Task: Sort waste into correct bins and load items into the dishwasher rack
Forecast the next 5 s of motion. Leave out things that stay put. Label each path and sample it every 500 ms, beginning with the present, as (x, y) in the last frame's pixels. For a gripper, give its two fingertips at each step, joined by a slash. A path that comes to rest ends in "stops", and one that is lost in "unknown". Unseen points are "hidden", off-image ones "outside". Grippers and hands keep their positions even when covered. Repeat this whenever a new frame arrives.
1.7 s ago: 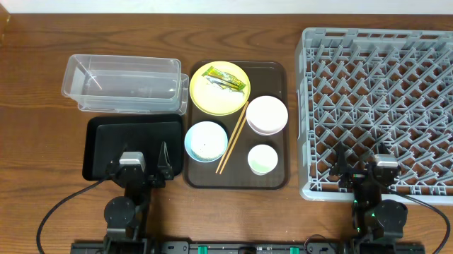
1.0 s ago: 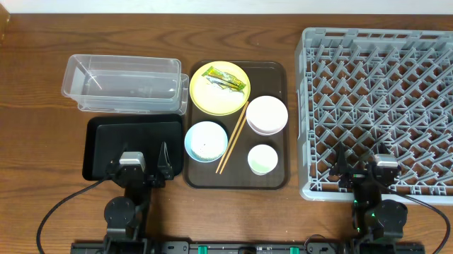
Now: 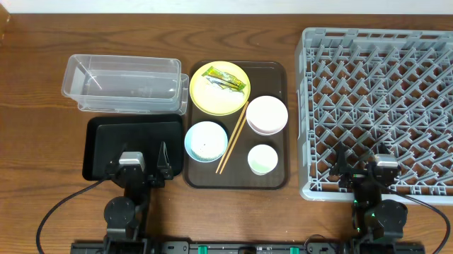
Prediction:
robot's left gripper: (125, 145)/(162, 145) (126, 146)/(162, 145) (129, 149)/(164, 148) (131, 139)/(167, 140) (146, 118)/(178, 116) (185, 73)/(211, 68) (218, 79)/(239, 69) (221, 87)/(240, 76) (224, 88)/(236, 81) (227, 87)/(231, 85) (229, 87)/(229, 87)
robot's right gripper: (341, 143)/(380, 145) (341, 143)/(380, 145) (342, 141)/(381, 144) (344, 130)/(384, 134) (343, 126)/(382, 129) stops

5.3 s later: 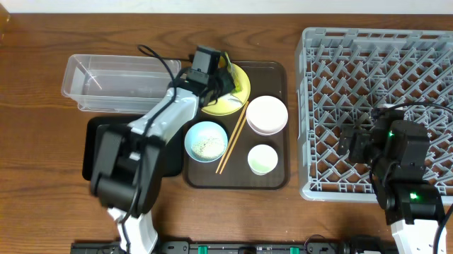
green snack wrapper: (230, 73) (177, 74) (156, 85) (151, 87) stops
crumpled white napkin: (226, 95) (226, 95) (226, 95) (226, 95) (226, 95) (227, 97) hidden hidden hidden (148, 87) (148, 87)
robot's left gripper: (228, 80)/(229, 80) (172, 73)/(173, 72) (148, 80)/(160, 63) (201, 86)/(218, 76) (218, 99)/(233, 90) (227, 98)/(229, 97) (211, 69)/(212, 69) (151, 76)/(161, 68) (163, 87)/(180, 80) (215, 125)/(233, 128) (222, 140)/(233, 143)

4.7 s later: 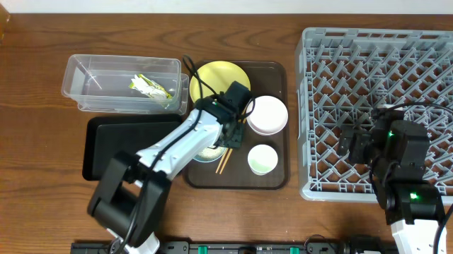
light blue bowl: (206, 141) (205, 139) (194, 133) (181, 131) (166, 131) (153, 132) (153, 131) (154, 131) (157, 134) (161, 135) (180, 137)
rice leftovers: (207, 147) (207, 145) (195, 139) (179, 139) (162, 148) (145, 155) stops
robot's left gripper: (219, 137)/(235, 140) (226, 140)/(230, 141) (226, 135)/(227, 135) (193, 121)/(194, 121) (168, 129)/(168, 129) (145, 122)/(145, 122) (143, 119)/(143, 119) (143, 119)/(142, 119) (143, 119)/(142, 119) (142, 118)/(142, 117) (182, 122)/(183, 121)

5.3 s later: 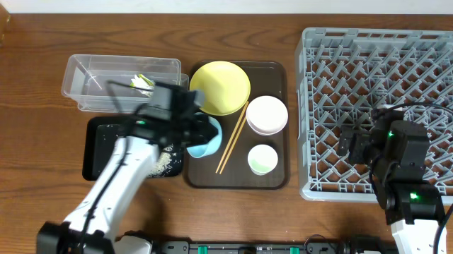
pale green-white cup: (263, 159) (263, 159) (263, 159) (263, 159) (256, 133) (255, 92) (274, 108) (285, 117) (286, 117) (288, 116) (300, 116)
robot's left gripper: (217, 131)/(218, 131) (220, 135)/(233, 136) (228, 120)/(245, 122) (247, 149)/(261, 153) (246, 140)/(246, 140) (249, 88)/(249, 88) (267, 112)/(267, 112) (278, 122)/(278, 122) (279, 123)/(279, 122) (278, 123)/(280, 122) (242, 127)/(247, 125)
robot's right gripper: (343, 128)/(381, 132) (343, 128)/(381, 132) (342, 128)/(381, 132) (342, 128)/(381, 132) (344, 120)/(384, 124) (298, 129)/(323, 114) (287, 135)/(298, 107) (283, 135)/(290, 107) (280, 133)/(286, 106) (281, 130)/(285, 111) (289, 125)/(301, 115)

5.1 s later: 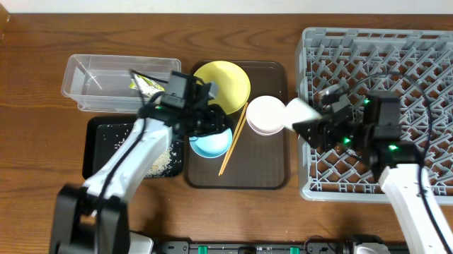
pale green-white cup: (303, 116) (363, 114) (374, 135) (366, 136) (365, 136) (365, 136) hidden hidden hidden (365, 136) (365, 136)
pale pink bowl: (267, 115) (267, 115) (267, 115) (267, 115) (267, 115) (267, 115) (266, 115) (263, 112) (291, 71) (320, 30) (329, 26)
robot's left gripper: (227, 124)/(233, 123) (199, 113)/(207, 113) (196, 114)/(205, 113) (195, 114)/(206, 114) (181, 126)/(199, 124) (178, 126)/(196, 124) stops
robot's right gripper: (297, 125)/(312, 116) (358, 123)/(382, 125) (367, 133)/(389, 138) (354, 131)/(389, 140) (339, 98)/(373, 102) (279, 94)/(298, 86) (270, 107)/(282, 101) (278, 107)/(278, 107) (324, 44)/(324, 44) (370, 17)/(370, 17) (361, 35)/(361, 35)

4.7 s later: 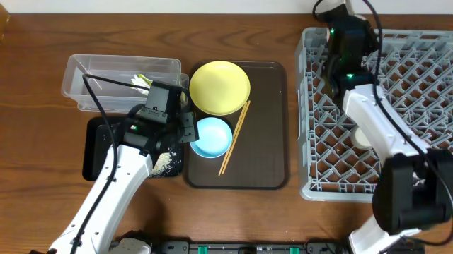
light blue bowl: (211, 138) (211, 138) (211, 138) (211, 138) (214, 134) (221, 126) (228, 118) (310, 56) (405, 32) (391, 49) (376, 52)
pale pink bowl: (331, 14) (327, 34) (324, 53) (322, 68) (322, 73) stops
wooden chopstick: (236, 138) (236, 138) (236, 138) (236, 138) (239, 138) (248, 140) (256, 142) (273, 147) (277, 147) stops
robot's left gripper: (177, 126)/(196, 124) (177, 126)/(196, 124) (177, 126)/(196, 124) (161, 131)/(183, 129) (115, 140)/(139, 127) stops
robot's right gripper: (365, 26)/(365, 26) (357, 36)/(357, 36) (343, 61)/(347, 60) (300, 68)/(317, 63) (233, 112)/(245, 103) (227, 136)/(234, 132) (240, 118)/(240, 118) (341, 47)/(341, 47) (417, 26)/(417, 26) (401, 41)/(401, 41) (382, 51)/(382, 51)

